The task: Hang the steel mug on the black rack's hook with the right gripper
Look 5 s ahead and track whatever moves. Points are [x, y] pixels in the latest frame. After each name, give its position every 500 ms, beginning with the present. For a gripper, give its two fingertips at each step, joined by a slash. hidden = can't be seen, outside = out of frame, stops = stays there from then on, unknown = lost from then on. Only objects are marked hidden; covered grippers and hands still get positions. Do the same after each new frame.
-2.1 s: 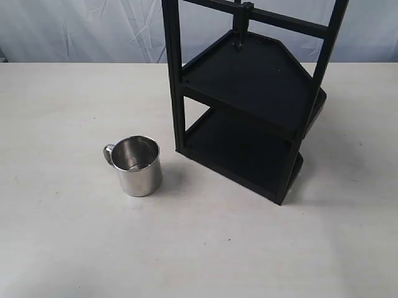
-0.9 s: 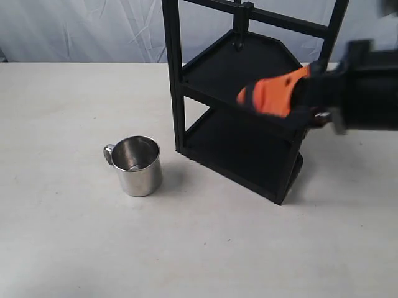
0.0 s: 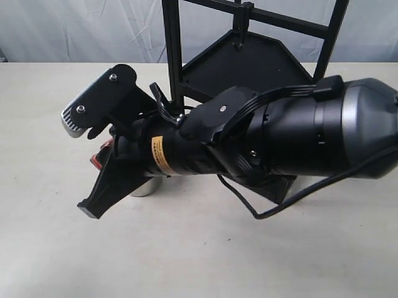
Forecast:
steel mug: [135, 166] [135, 166] [135, 166] [135, 166] [136, 166] [139, 166] [151, 167] [182, 148] [205, 106] [214, 110] [219, 89]
robot's right gripper: [96, 163]/[107, 150] [116, 157]/[127, 139] [148, 155]/[158, 139] [126, 161]/[131, 152] [125, 186]/[142, 156] [135, 189]/[143, 174] [120, 169]/[123, 165] [170, 179]/[173, 176] [177, 114]/[180, 110] [205, 117]/[209, 115] [197, 101]/[201, 99]

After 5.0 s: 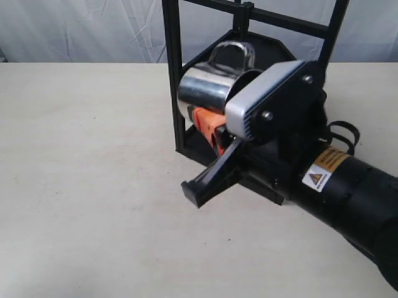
steel mug: [218, 90] [227, 85] [220, 92] [237, 74] [239, 83] [240, 80] [242, 83] stops
black rack with hook: [249, 99] [250, 99] [251, 99] [254, 98] [260, 96] stops
robot's right gripper: [193, 108]/[197, 106] [205, 112]/[209, 110] [204, 87]/[208, 85] [211, 86]/[214, 84] [212, 101]/[216, 99] [203, 118]/[229, 104] [208, 119]/[243, 103] [217, 111]/[254, 96] [245, 99]/[285, 86] [310, 79]/[314, 78] [349, 56]/[349, 56]

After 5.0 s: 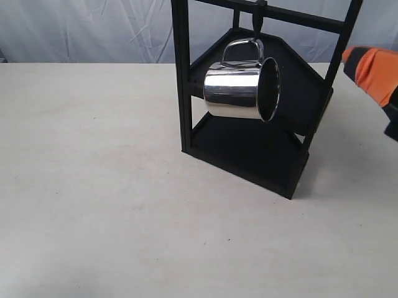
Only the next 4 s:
robot's right gripper: [352, 59]/[352, 59] outside outside outside outside stops

